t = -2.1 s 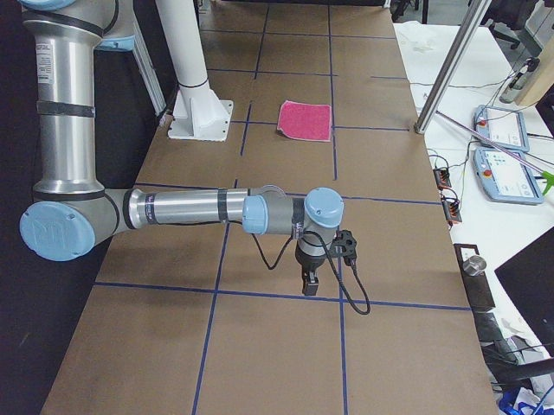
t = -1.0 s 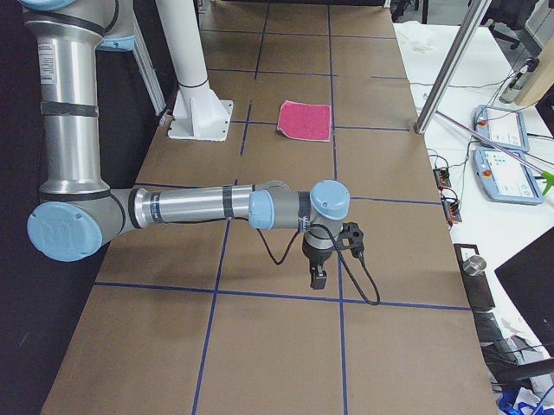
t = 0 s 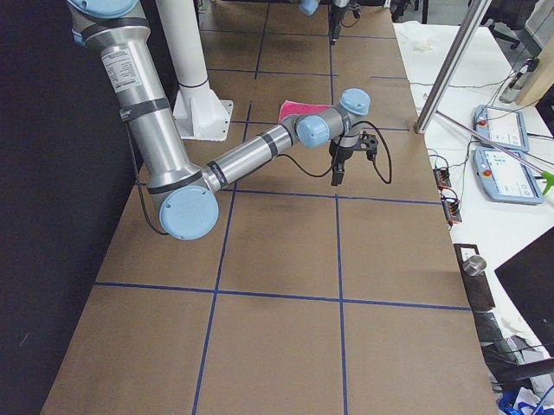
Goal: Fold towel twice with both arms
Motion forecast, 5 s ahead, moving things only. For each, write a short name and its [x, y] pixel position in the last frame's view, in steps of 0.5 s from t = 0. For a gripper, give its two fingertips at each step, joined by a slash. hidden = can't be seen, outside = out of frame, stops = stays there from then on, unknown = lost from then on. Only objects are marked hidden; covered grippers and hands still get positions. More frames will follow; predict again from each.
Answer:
robot's left gripper: [329, 36]/[331, 45] [317, 59]/[322, 68] [300, 73]/[308, 83] [285, 84]/[295, 94] [281, 86]/[293, 95] [281, 89]/[293, 98] [282, 91]/[293, 101] [282, 95]/[292, 104] [282, 96]/[291, 105] [281, 99]/[289, 106] [283, 103]/[285, 105]
robot's right gripper: [333, 166]/[334, 186] [313, 138]/[309, 154] [299, 122]/[291, 136] [296, 115]/[285, 127] [300, 116]/[288, 127] [291, 120]/[279, 131] [286, 124]/[274, 134] stops

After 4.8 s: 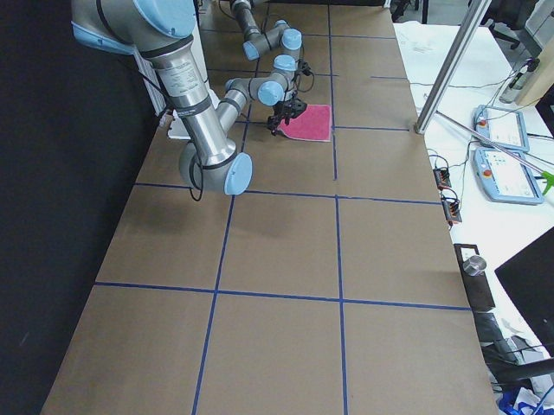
robot's left gripper: [283, 102]/[286, 105] [284, 103]/[285, 104] [285, 104]/[285, 104] [285, 104]/[285, 104] [285, 104]/[285, 104] [285, 103]/[285, 104] [285, 103]/[285, 103] [285, 103]/[285, 103] [285, 102]/[285, 102] [283, 99]/[283, 99] [278, 96]/[278, 96]

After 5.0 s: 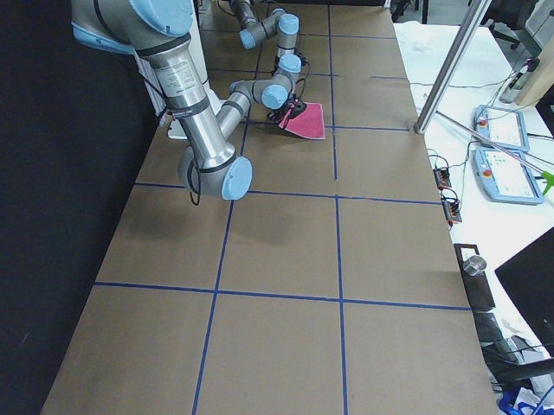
robot's left gripper: [278, 96]/[278, 96] [275, 93]/[275, 94] [274, 94]/[274, 94] [279, 92]/[280, 92] [287, 91]/[287, 92] [293, 95]/[293, 95] [298, 95]/[298, 95] [304, 97]/[304, 97] [306, 98]/[306, 98] [307, 99]/[307, 99] [307, 99]/[312, 101]
robot's right gripper: [276, 124]/[276, 124] [271, 124]/[271, 124] [269, 123]/[269, 123] [276, 125]/[276, 125] [283, 126]/[283, 126] [290, 124]/[290, 124] [296, 125]/[296, 125] [300, 127]/[300, 127] [300, 129]/[300, 129] stops

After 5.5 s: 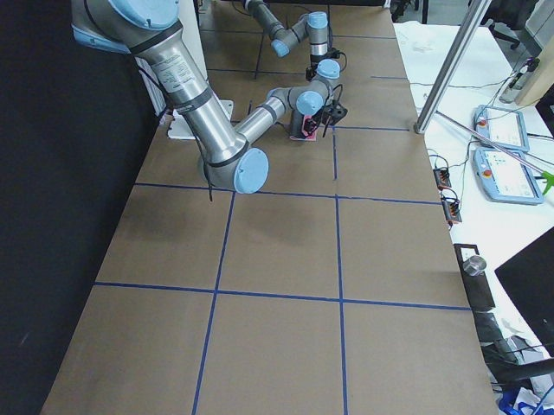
robot's left gripper: [312, 92]/[326, 95] [317, 82]/[327, 86] [314, 76]/[318, 81] [303, 86]/[303, 92] [299, 94]/[299, 102] [298, 97]/[300, 104] [299, 100]/[300, 105] [298, 102]/[299, 106] [298, 104]/[298, 105] stops
robot's right gripper: [321, 125]/[309, 134] [330, 119]/[317, 133] [327, 132]/[319, 149] [321, 167]/[321, 186] [329, 210]/[333, 231] [332, 224]/[337, 247] stops

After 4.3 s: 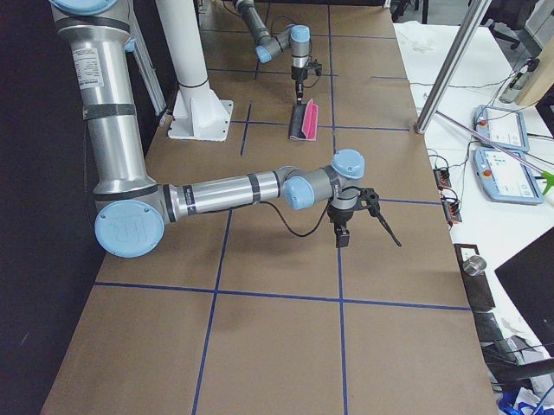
robot's left gripper: [298, 105]/[298, 105] [298, 106]/[298, 106] [304, 108]/[304, 109] [308, 121]/[308, 121] [301, 131]/[301, 131] [296, 134]/[295, 134] [304, 123]/[297, 132] [317, 96]/[309, 106] [328, 67]/[323, 75] [338, 23]/[336, 30] outside/[336, 1]
robot's right gripper: [333, 223]/[339, 246] [333, 223]/[339, 245] [333, 222]/[338, 245] [332, 222]/[338, 245] [333, 222]/[338, 246] [333, 223]/[338, 246] [334, 222]/[339, 246] [339, 218]/[345, 241] [347, 222]/[354, 247] [359, 242]/[368, 269] [357, 254]/[365, 283]

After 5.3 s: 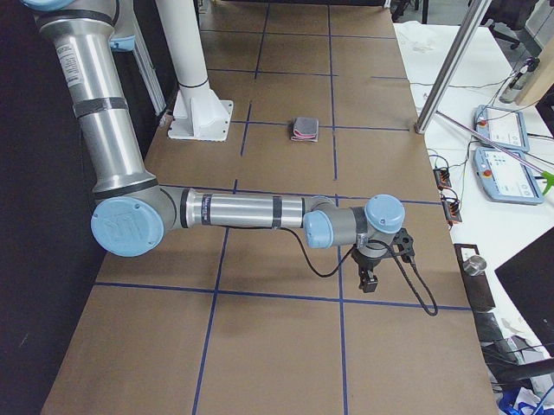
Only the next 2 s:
robot's left gripper: outside outside/[317, 1] stops
robot's right gripper: [354, 258]/[361, 287] [351, 261]/[358, 290] [345, 265]/[351, 295] [340, 269]/[346, 298] [338, 271]/[343, 300]

